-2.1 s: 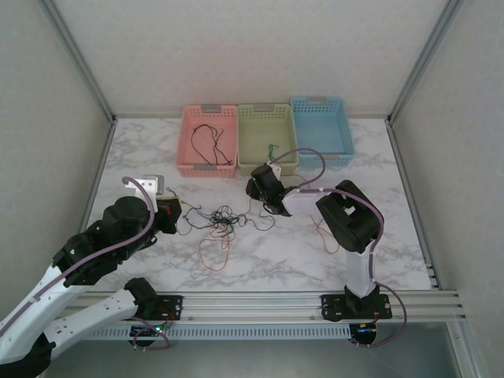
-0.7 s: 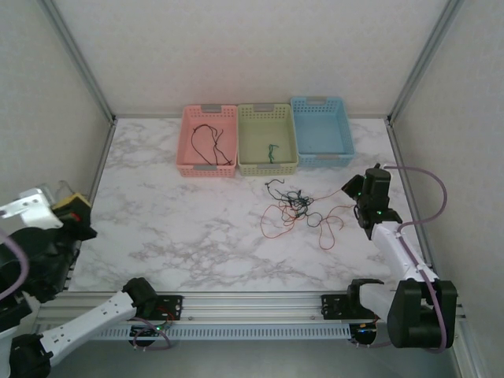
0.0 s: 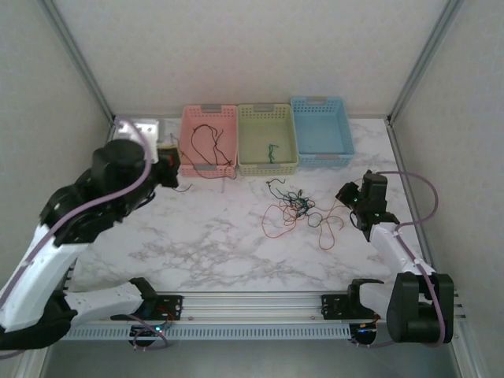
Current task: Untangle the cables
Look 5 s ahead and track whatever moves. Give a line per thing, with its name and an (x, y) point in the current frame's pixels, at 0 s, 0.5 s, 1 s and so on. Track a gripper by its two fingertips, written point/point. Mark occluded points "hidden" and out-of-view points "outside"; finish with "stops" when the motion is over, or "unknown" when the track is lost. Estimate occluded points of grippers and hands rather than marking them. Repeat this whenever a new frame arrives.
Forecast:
black cable: (197, 169) (206, 155) (214, 142) (213, 145) (203, 146) stops
black cable: (284, 195) (284, 195) (284, 195) (284, 195) (284, 195) (284, 195) (284, 195) (283, 195) (271, 219) (265, 228) (267, 222)
black cable: (295, 205) (295, 205) (295, 205) (295, 205) (295, 205) (295, 205) (295, 205) (294, 205) (275, 225) (267, 231) (269, 224)
black cable: (305, 212) (305, 212) (305, 212) (305, 212) (305, 212) (305, 212) (305, 212) (303, 212) (280, 241) (269, 251) (271, 242)
orange cable: (306, 220) (306, 220) (306, 220) (306, 220) (306, 220) (306, 220) (306, 220) (302, 220) (287, 225) (283, 227) (288, 228)
green cable: (299, 205) (299, 205) (299, 205) (299, 205) (299, 205) (299, 205) (299, 205) (299, 204) (277, 224) (268, 230) (270, 224)
left gripper: (177, 147)/(176, 146) (195, 131)/(193, 129) (213, 114)/(210, 113) (207, 127)/(205, 125) (194, 126)/(192, 124) (219, 138)/(205, 130) (219, 124)/(202, 117) (229, 169)/(217, 155) (227, 191)/(214, 178) (237, 201)/(225, 189) (259, 207)/(250, 195)
right gripper: (336, 198)/(337, 196) (336, 200)/(337, 197) (335, 201)/(336, 198) (335, 201)/(336, 198) (335, 201)/(336, 198) (335, 201)/(336, 198) (334, 202)/(335, 199) (314, 189)/(314, 187) (285, 171)/(286, 169) (279, 171)/(280, 169) (290, 184)/(291, 182)

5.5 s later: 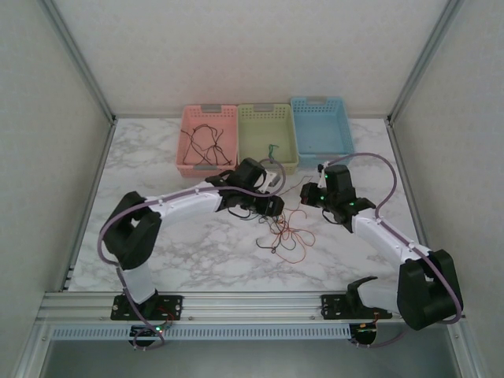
black cable: (268, 216) (268, 216) (266, 219) (235, 193) (176, 186) (147, 179) (185, 181) (209, 181) stops
black cable: (270, 217) (270, 217) (269, 220) (240, 198) (184, 201) (169, 192) (201, 192) (203, 209) (208, 203) (207, 205) (218, 201)
black cable: (272, 234) (272, 234) (274, 237) (257, 221) (213, 215) (210, 219) stops
orange cable: (293, 229) (293, 229) (294, 229) (271, 220) (269, 201) (271, 201) (271, 200) (274, 196) stops
green cable: (272, 217) (272, 217) (271, 218) (250, 200) (266, 198) stops
left gripper: (280, 213)/(274, 200) (281, 216)/(276, 202) (274, 214)/(272, 212) (221, 191)/(220, 189) (169, 191)/(168, 188) (140, 185)/(139, 183) (175, 188)/(174, 185) (198, 187)/(198, 185) stops
right gripper: (300, 197)/(301, 195) (302, 198)/(303, 196) (304, 198)/(305, 196) (319, 199)/(320, 197) (329, 206)/(331, 204) (333, 206)/(335, 203) (322, 206)/(328, 197) (311, 206)/(320, 193) (269, 206)/(279, 191) (234, 214)/(243, 194) (221, 213)/(226, 193)

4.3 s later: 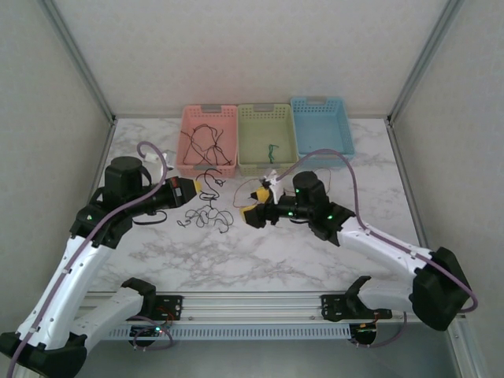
black cable: (209, 181) (208, 179) (207, 179) (231, 189) (270, 206) (272, 204) (270, 197) (265, 195) (260, 194) (256, 194) (251, 194)
black cable: (201, 209) (216, 199) (222, 205) (233, 209) (251, 224) (261, 246) stops
left gripper: (200, 187)/(199, 185) (199, 185)/(198, 183) (197, 186)/(197, 184) (188, 187)/(183, 180) (179, 188)/(166, 175) (203, 195)/(190, 183) (239, 206)/(228, 193) (255, 209)/(246, 195) (261, 209)/(253, 197) (248, 204)/(244, 196) (236, 199)/(235, 196)
right gripper: (240, 212)/(251, 195) (224, 217)/(231, 193) (218, 204)/(222, 192) (234, 194)/(235, 191) (265, 192)/(265, 190) (269, 191)/(270, 189) (267, 187)/(267, 184) (262, 187)/(263, 185) (260, 187)/(262, 183) (262, 186)/(268, 179) (264, 185)/(274, 174)

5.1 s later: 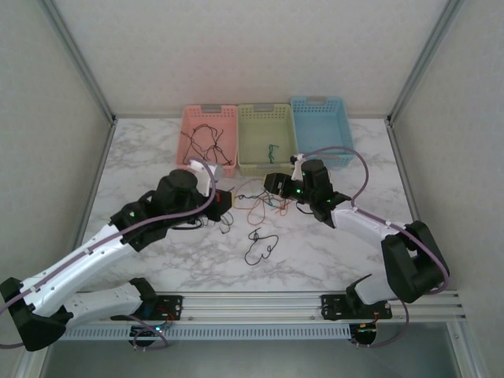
black cable: (250, 194) (217, 162) (204, 149) (205, 148) stops
black cable: (261, 246) (261, 246) (261, 246) (261, 246) (261, 246) (261, 246) (261, 246) (261, 248) (258, 249) (254, 243) (247, 239)
left gripper: (234, 198)/(233, 196) (217, 152)/(216, 150) (214, 138)/(211, 136) (221, 134)/(209, 127) (221, 158)/(208, 147) (219, 211)/(209, 198) (217, 221)/(207, 208) (217, 221)/(207, 208) (217, 221)/(207, 208) (222, 221)/(212, 208) (229, 223)/(221, 212)
right gripper: (265, 184)/(276, 173) (277, 190)/(288, 179) (284, 194)/(296, 182) (286, 197)/(297, 185) (276, 210)/(286, 198) (257, 232)/(264, 219) (254, 241)/(257, 235) (251, 241)/(255, 233) (252, 245)/(255, 240) (253, 239)/(255, 236) (251, 234)/(253, 232)

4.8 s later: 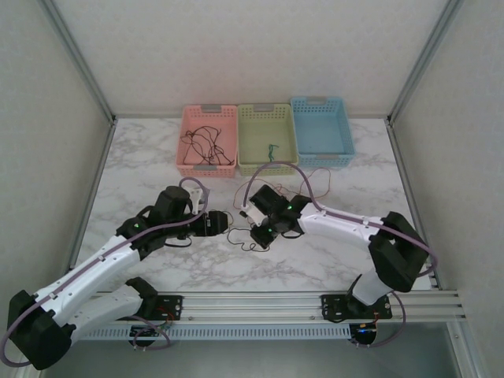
black cable: (248, 239) (246, 239) (244, 239) (235, 228) (212, 204) (208, 173) (211, 140) stops
left gripper: (228, 222)/(218, 209) (230, 225)/(225, 216) (233, 227)/(232, 224) (219, 219)/(219, 216) (202, 195)/(200, 192) (203, 164)/(201, 162) (209, 132)/(206, 131) (205, 131)/(196, 125) (200, 143)/(185, 134) (202, 192)/(188, 183) (216, 214)/(204, 203)
right gripper: (252, 235)/(254, 232) (250, 234)/(251, 232) (247, 233)/(249, 231) (258, 217)/(266, 207) (260, 206)/(270, 193) (268, 209)/(278, 196) (279, 214)/(289, 201) (277, 213)/(287, 200) stops

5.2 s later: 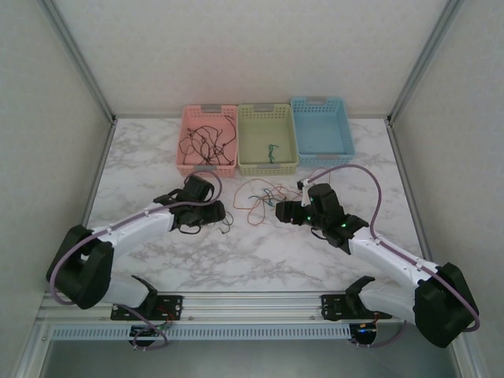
black cable: (210, 219) (210, 219) (205, 204) (197, 199) (192, 219) (194, 233) (196, 231) (198, 227) (205, 217) (211, 200) (208, 150)
left gripper: (222, 217)/(211, 205) (213, 217)/(210, 215) (197, 185)/(195, 183) (189, 169)/(188, 166) (193, 204)/(187, 197) (197, 237)/(187, 226) (205, 238)/(195, 225) (201, 235)/(197, 230) (209, 220)/(207, 218) (215, 202)/(213, 199) (210, 136)/(209, 134)

